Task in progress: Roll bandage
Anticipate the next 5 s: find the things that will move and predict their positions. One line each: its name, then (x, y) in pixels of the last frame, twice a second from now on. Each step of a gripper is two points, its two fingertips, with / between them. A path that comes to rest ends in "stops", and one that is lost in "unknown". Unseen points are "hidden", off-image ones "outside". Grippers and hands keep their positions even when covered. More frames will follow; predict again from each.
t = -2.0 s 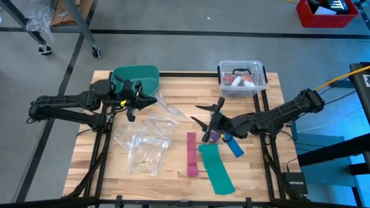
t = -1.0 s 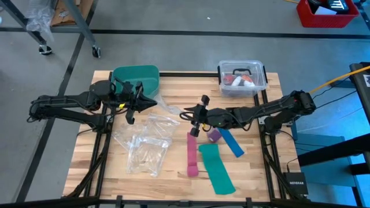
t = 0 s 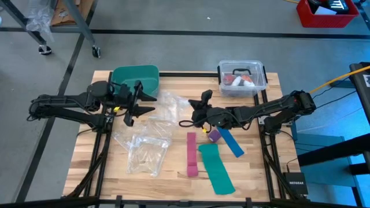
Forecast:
clear plastic bag: (172, 106) (181, 107) (180, 105) (182, 106) (184, 107) (184, 110) (184, 111) (184, 111) (183, 110) (184, 106) (184, 110)
robot's left gripper: (157, 101)/(155, 108) (160, 92)/(160, 99) (166, 91)/(168, 97) (167, 88)/(169, 93) (167, 87)/(169, 94) (168, 91)/(168, 98) (167, 94)/(168, 98) (168, 96)/(168, 96) (168, 97)/(168, 97) (166, 100)/(166, 100) (167, 106)/(167, 106)
robot's right gripper: (189, 100)/(189, 100) (191, 99)/(191, 99) (189, 95)/(189, 95) (193, 97)/(193, 97) (193, 100)/(193, 100) (191, 102)/(191, 102) (190, 103)/(190, 103) (190, 103)/(190, 102) (190, 100)/(190, 99) (190, 91)/(191, 87) (176, 100)/(176, 95)

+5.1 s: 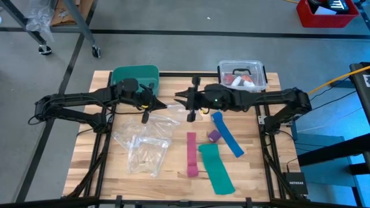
clear plastic bag: (184, 112) (182, 112) (180, 113) (180, 113) (180, 114) (179, 114) (175, 115) (170, 116) (168, 117) stops
robot's left gripper: (167, 107)/(167, 107) (167, 108)/(167, 108) (167, 110)/(167, 110) (166, 111)/(166, 111) (166, 111)/(166, 111) (166, 111)/(166, 111) (165, 111)/(165, 111) (159, 108)/(159, 108) stops
robot's right gripper: (174, 100)/(175, 95) (169, 108)/(169, 103) (168, 111)/(168, 106) (168, 112)/(168, 109) (169, 113)/(169, 109) (169, 112)/(169, 109) (170, 112)/(170, 111) (171, 112)/(171, 112) (169, 112)/(169, 110) (167, 112)/(167, 107) (166, 110)/(166, 105)

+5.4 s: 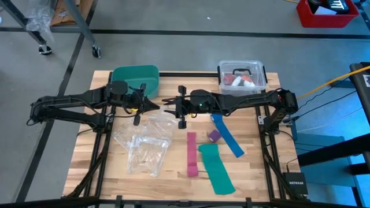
robot's right gripper: (164, 110)/(165, 105) (165, 110)/(165, 107) (167, 112)/(167, 109) (166, 110)/(166, 109) (165, 111)/(164, 106) (163, 111)/(163, 105) (163, 110)/(163, 107) (165, 111)/(165, 109) (168, 114)/(168, 113) (178, 116)/(178, 114) (182, 117)/(182, 115)

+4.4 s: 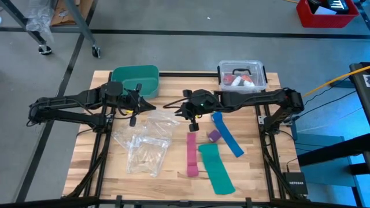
robot's right gripper: (176, 116)/(176, 114) (182, 117)/(182, 115) (182, 115)/(182, 114) (180, 116)/(179, 109) (176, 111)/(176, 102) (175, 111)/(175, 103) (174, 110)/(174, 102) (173, 111)/(173, 102) (174, 112)/(173, 103) (172, 117)/(171, 110) (172, 109)/(172, 108)

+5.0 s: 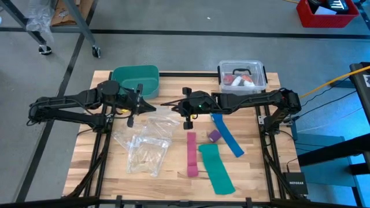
clear plastic bag: (163, 120) (161, 118) (165, 116) (172, 109) (183, 99) (189, 91) (190, 79) stops
robot's left gripper: (156, 110)/(156, 110) (158, 103)/(157, 107) (174, 105)/(174, 110) (174, 107)/(174, 111) (180, 119)/(179, 124) (194, 117)/(195, 124) (208, 122)/(210, 127) (205, 134)/(205, 141) (207, 128)/(207, 137) (210, 132)/(211, 141) (210, 133)/(210, 141)
robot's right gripper: (172, 109)/(172, 108) (178, 109)/(178, 109) (178, 110)/(178, 110) (187, 105)/(187, 105) (195, 93)/(195, 93) (200, 85)/(200, 85) (203, 71)/(203, 71) stops

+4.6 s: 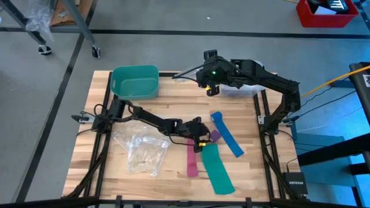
clear plastic bag: (189, 78) (190, 78) (190, 78) (195, 77) (197, 81) (194, 84) (193, 84) (193, 81) (193, 79) (196, 75) (193, 67)
purple bandage roll: (214, 136) (215, 137) (216, 138) (210, 136) (199, 114) (194, 95) (194, 87) (191, 84) (190, 84) stops
robot's left gripper: (210, 133)/(210, 141) (211, 133)/(212, 141) (213, 136)/(213, 138) (211, 133)/(211, 133) (195, 115)/(195, 115) (188, 89)/(188, 89) (191, 85)/(191, 85) (186, 79)/(186, 79) (185, 83)/(185, 83) (187, 86)/(187, 86) (186, 86)/(186, 86)
robot's right gripper: (201, 70)/(201, 70) (200, 70)/(200, 70) (200, 72)/(200, 72) (204, 71)/(204, 71) (207, 72)/(207, 72) (202, 80)/(202, 80) (202, 78)/(202, 78) (202, 79)/(202, 79) (197, 79)/(197, 79) stops

